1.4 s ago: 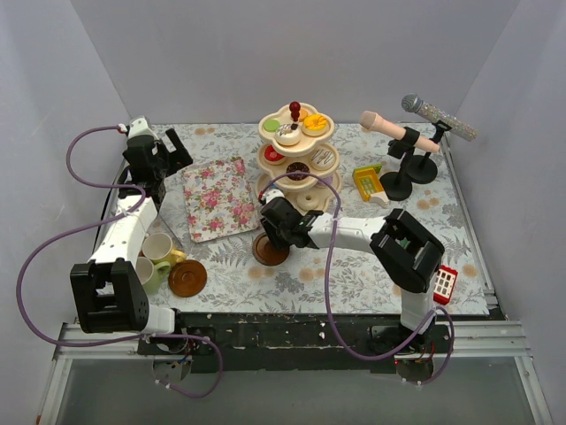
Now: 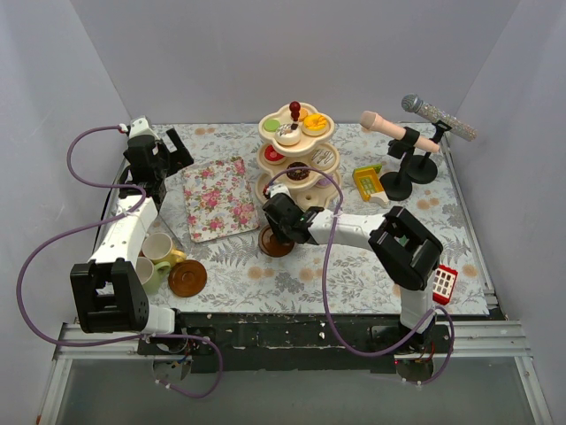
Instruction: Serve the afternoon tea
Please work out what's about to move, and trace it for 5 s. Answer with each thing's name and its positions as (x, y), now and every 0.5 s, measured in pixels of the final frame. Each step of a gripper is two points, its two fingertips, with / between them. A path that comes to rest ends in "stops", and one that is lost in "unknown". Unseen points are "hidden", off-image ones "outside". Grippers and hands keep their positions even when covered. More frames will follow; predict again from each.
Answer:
yellow cup: (161, 250) (161, 250) (161, 250) (161, 250) (160, 250) (159, 250) (160, 251) (172, 245) (200, 228) (245, 213) (277, 215)
robot's left gripper: (159, 164)/(187, 151) (159, 163)/(188, 150) (160, 163)/(188, 150) (162, 163)/(190, 151) (162, 163)/(190, 151) (159, 164)/(187, 151) (159, 164)/(187, 151) (153, 164)/(181, 149) (141, 164)/(168, 147) (143, 165)/(171, 148) (147, 164)/(174, 147)
robot's right gripper: (281, 235)/(291, 230) (277, 231)/(292, 223) (232, 222)/(244, 209) (188, 261)/(193, 244) (178, 260)/(182, 243) (172, 261)/(175, 250) (174, 255)/(175, 252) (185, 249)/(186, 247) (208, 238)/(210, 236) (265, 218)/(267, 216) (286, 227)/(289, 226)

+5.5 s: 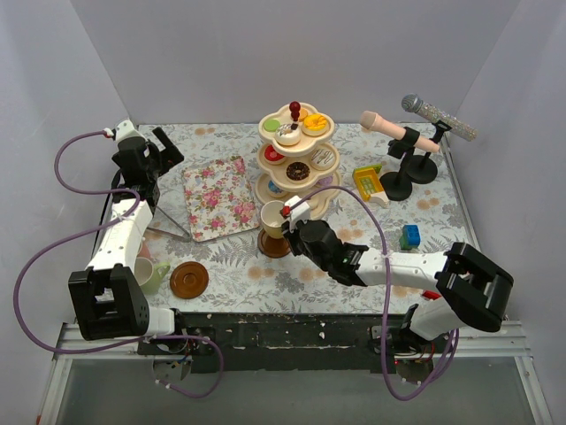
robot's right gripper: (284, 230)/(286, 229) (283, 234)/(285, 232) (283, 237)/(285, 236) (283, 240)/(285, 239) (284, 240)/(287, 238) (284, 239)/(286, 238) (280, 242)/(289, 236) (274, 245)/(293, 232) (289, 239)/(309, 227) (215, 240)/(219, 233) (196, 276)/(197, 273)

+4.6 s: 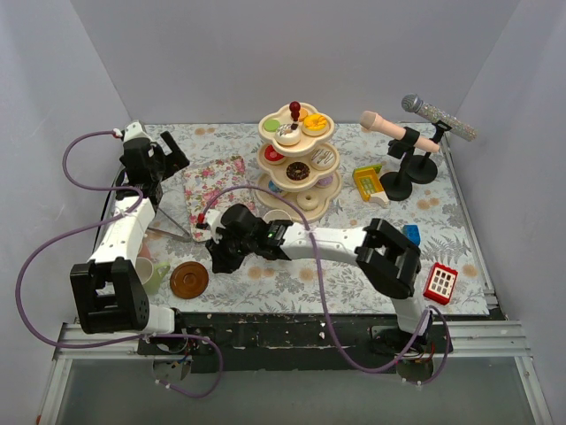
dark brown wooden saucer: (188, 279) (188, 280) (188, 281) (207, 282) (245, 283) (276, 283) (290, 281) (303, 279) (306, 274) (310, 267) (316, 250)
robot's right gripper: (213, 269)/(215, 266) (186, 276)/(187, 273) (186, 286)/(187, 285) (208, 286)/(209, 284) (250, 288)/(251, 286) (291, 283)/(292, 282) (314, 268)/(317, 266) (311, 273)/(325, 265) (306, 276)/(319, 267) (319, 261)/(328, 257) (324, 244)/(333, 241)

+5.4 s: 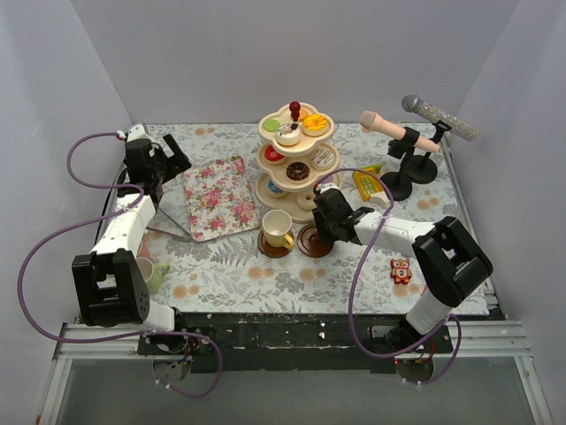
pink cup: (137, 249) (137, 249) (137, 249) (137, 249) (137, 249) (142, 240) (150, 225) (197, 245) (245, 267) (266, 284) hidden
robot's left gripper: (160, 171)/(186, 157) (160, 171)/(186, 157) (154, 184)/(180, 167) (135, 228)/(161, 208) (135, 245)/(154, 231) (143, 243)/(146, 242) (161, 215)/(164, 214) (232, 225)/(234, 226) (258, 270)/(260, 273) (281, 301)/(282, 304) (295, 298)/(295, 300)
robot's right gripper: (323, 235)/(332, 233) (323, 235)/(338, 230) (316, 207)/(332, 200) (308, 200)/(323, 193) (307, 200)/(321, 191) (308, 201)/(323, 192) (309, 201)/(324, 192) (307, 213)/(318, 199) (313, 218)/(322, 201) (315, 224)/(323, 208) (329, 221)/(340, 205)

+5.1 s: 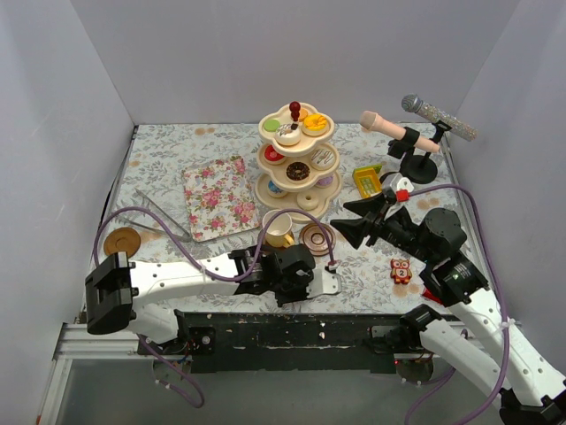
pink cup: hidden hidden hidden (299, 281) (299, 281) (299, 281) (300, 282) (311, 261) (327, 225) (329, 221) (324, 223)
robot's left gripper: (299, 295)/(299, 298) (302, 284)/(304, 301) (303, 264)/(310, 294) (253, 188)/(276, 203) (202, 175)/(230, 175) (198, 172)/(227, 172) stops
robot's right gripper: (330, 219)/(343, 204) (332, 219)/(345, 205) (335, 218)/(350, 204) (320, 237)/(328, 224) (295, 270)/(297, 255) (291, 273)/(291, 259) (291, 273)/(291, 273) (309, 253)/(309, 253) (343, 212)/(343, 212) (345, 215)/(345, 215) (339, 219)/(339, 219)

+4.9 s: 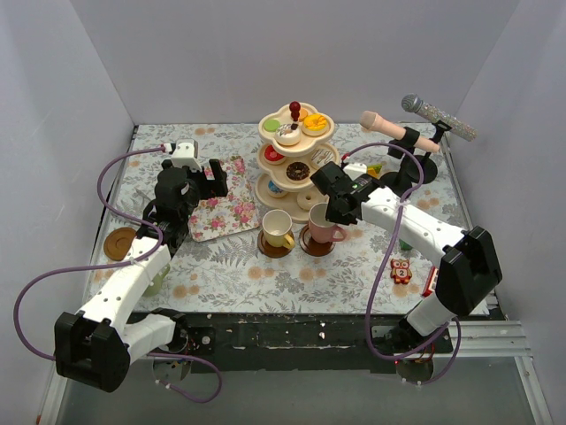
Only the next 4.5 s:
robot's left gripper: (196, 172)/(226, 172) (196, 173)/(226, 173) (196, 174)/(226, 174) (196, 174)/(226, 174) (197, 174)/(227, 174) (198, 174)/(228, 174) (192, 182)/(224, 178) (116, 220)/(140, 197) (105, 253)/(121, 235) (115, 255)/(128, 241)
robot's right gripper: (339, 219)/(339, 219) (336, 220)/(336, 220) (337, 222)/(337, 222) (336, 222)/(336, 222) (336, 222)/(336, 222) (331, 224)/(341, 225) (323, 207)/(342, 210) (330, 185)/(349, 185) (320, 181)/(338, 180) (323, 180)/(340, 179)

